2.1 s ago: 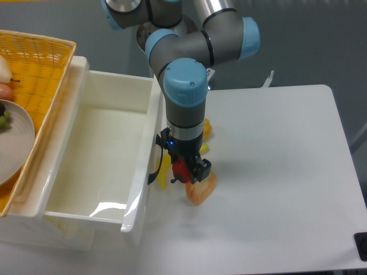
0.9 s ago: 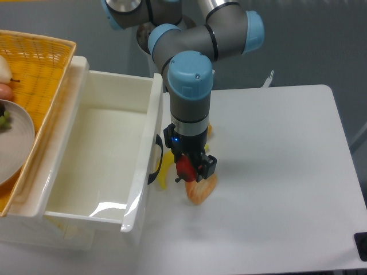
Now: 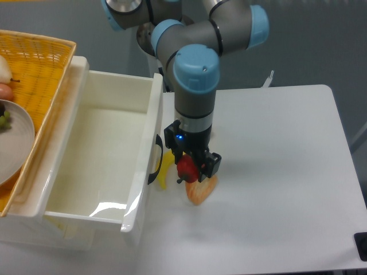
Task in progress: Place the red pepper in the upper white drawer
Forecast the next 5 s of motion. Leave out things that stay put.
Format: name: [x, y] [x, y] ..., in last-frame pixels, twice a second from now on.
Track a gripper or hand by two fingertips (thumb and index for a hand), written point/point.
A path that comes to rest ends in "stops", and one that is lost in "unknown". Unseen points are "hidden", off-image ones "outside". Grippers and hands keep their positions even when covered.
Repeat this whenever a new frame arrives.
red bell pepper: [188, 168] [196, 163] [187, 158] [178, 153] [164, 149] [147, 144] [138, 142] [130, 141] [120, 141] [113, 143] [109, 144]
gripper: [196, 177]/[180, 165] [205, 171]/[186, 160] [190, 173]/[169, 164] [189, 159]/[166, 151] [175, 156]/[151, 148] [154, 153]/[131, 143] [148, 149]/[125, 139] [144, 149]/[121, 139] [129, 150]/[107, 140] [121, 152]/[100, 142] [118, 154]/[97, 143]

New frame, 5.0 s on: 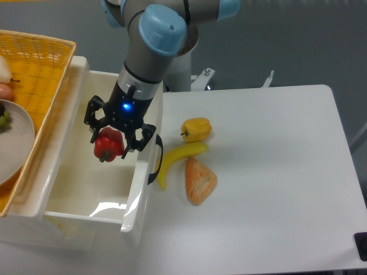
red bell pepper: [109, 144] [103, 146] [101, 147] [99, 148] [97, 150] [95, 151] [94, 152] stops
gripper: [118, 154]/[97, 143] [111, 155]/[90, 143] [111, 156]/[90, 145] [106, 157]/[86, 146] [104, 158]/[84, 146] [103, 159]/[82, 147] [102, 161]/[80, 148] stops

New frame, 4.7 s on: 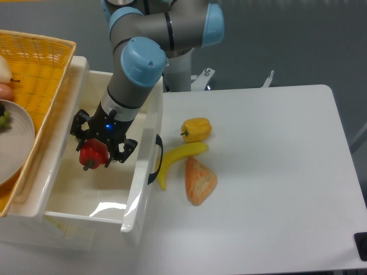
red bell pepper: [94, 154] [94, 155] [93, 155] [93, 156] [92, 156] [92, 157] [91, 157] [91, 161] [89, 168] stops
gripper: [103, 162]/[81, 149] [103, 163]/[80, 150] [103, 163]/[80, 150] [103, 164]/[80, 151] [101, 164]/[79, 151] [101, 165]/[79, 152] [102, 165]/[79, 151] [103, 166]/[76, 150] [115, 167]/[84, 150] [128, 163]/[94, 147] [123, 159]/[91, 143]

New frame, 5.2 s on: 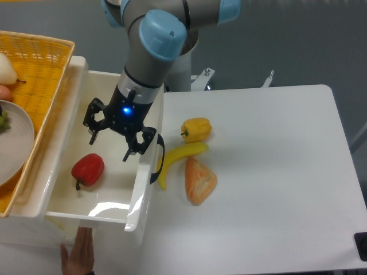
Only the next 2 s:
human hand: [63, 245]/[80, 228] [66, 245]/[78, 228] [70, 266]/[75, 245] outside outside
gripper: [122, 157]/[92, 141] [145, 151]/[113, 136] [193, 150]/[159, 137] [217, 151]/[179, 138] [244, 147]/[207, 137]

